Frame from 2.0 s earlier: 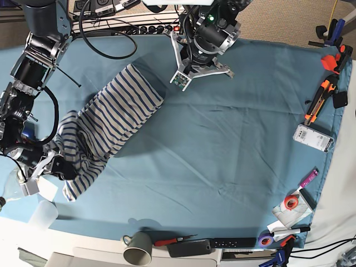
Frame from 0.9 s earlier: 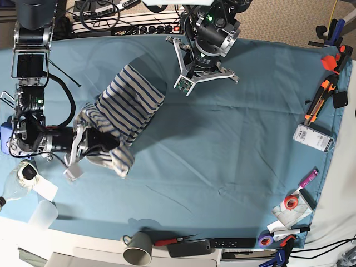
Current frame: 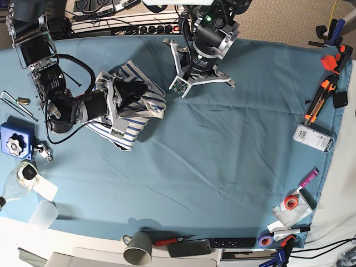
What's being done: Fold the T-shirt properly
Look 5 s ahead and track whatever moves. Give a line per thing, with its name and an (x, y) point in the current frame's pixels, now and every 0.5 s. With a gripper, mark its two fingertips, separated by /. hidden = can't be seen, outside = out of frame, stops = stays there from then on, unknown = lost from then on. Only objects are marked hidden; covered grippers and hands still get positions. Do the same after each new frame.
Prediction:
robot's left gripper: (185, 86)/(185, 86) (185, 86)/(185, 86) (185, 86)/(185, 86) (179, 99)/(178, 99) (133, 112)/(132, 112) (132, 110)/(131, 110) (143, 107)/(143, 107) (134, 114)/(133, 114) (145, 97)/(133, 87) (162, 99)/(149, 92) (156, 102)/(145, 92)
robot's right gripper: (141, 83)/(140, 86) (141, 85)/(139, 92) (132, 117)/(129, 124) (108, 132)/(105, 136) (99, 123)/(96, 126) (97, 121)/(95, 122) (94, 113)/(93, 114) (92, 124)/(91, 125) stops

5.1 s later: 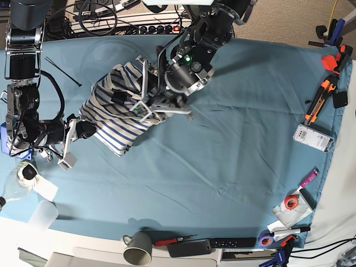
blue and white striped T-shirt: (122, 108) (122, 108) (122, 108) (122, 108) (122, 108) (122, 109) (121, 109) (122, 109) (121, 109) (120, 110) (124, 124)
robot's left gripper: (150, 107)/(140, 95) (148, 109)/(145, 95) (154, 97)/(157, 85) (153, 101)/(155, 91) (148, 106)/(149, 88) (151, 91)/(157, 76) (149, 95)/(154, 81) (146, 93)/(153, 79) (137, 98)/(144, 85) (141, 95)/(142, 92) (145, 118)/(146, 115)
robot's right gripper: (93, 125)/(91, 126) (93, 125)/(91, 126) (93, 126)/(92, 126) (93, 125)/(91, 126) (91, 125)/(90, 126) (92, 126)/(90, 127) (92, 126)/(90, 127) (91, 127)/(90, 128) (91, 127)/(90, 128) (91, 128)/(89, 129) (67, 153)/(65, 154)

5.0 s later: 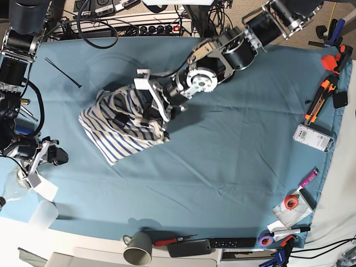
blue and white striped T-shirt: (124, 124) (131, 144) (138, 156) (149, 161) (162, 164) stops
robot's left gripper: (145, 118)/(146, 115) (159, 152)/(159, 150) (160, 163)/(160, 161) (194, 192)/(191, 187) (212, 202)/(210, 201) (238, 188)/(237, 187) (275, 177)/(274, 177) (270, 143)/(269, 143) (289, 119)/(289, 119) (289, 86)/(288, 86) (281, 49)/(280, 49)
robot's right gripper: (67, 153)/(65, 154) (68, 145)/(66, 146) (68, 145)/(66, 146) (68, 145)/(66, 146) (68, 146)/(66, 146) (68, 146)/(67, 146) (96, 149)/(94, 150) (111, 128)/(110, 128) (114, 94)/(112, 96) (99, 67)/(98, 68) (101, 32)/(99, 33)

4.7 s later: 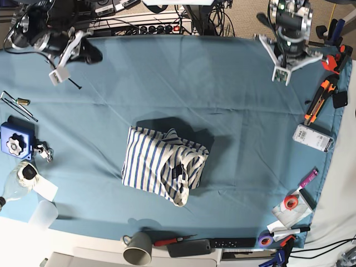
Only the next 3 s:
robot's left gripper: (286, 71)/(285, 71) (278, 37)/(277, 37) (268, 16)/(267, 16) outside outside (243, 0)/(242, 0) outside
robot's right gripper: (101, 51)/(99, 52) (95, 14)/(93, 15) outside outside outside (115, 7)/(113, 8) (126, 12)/(124, 13)

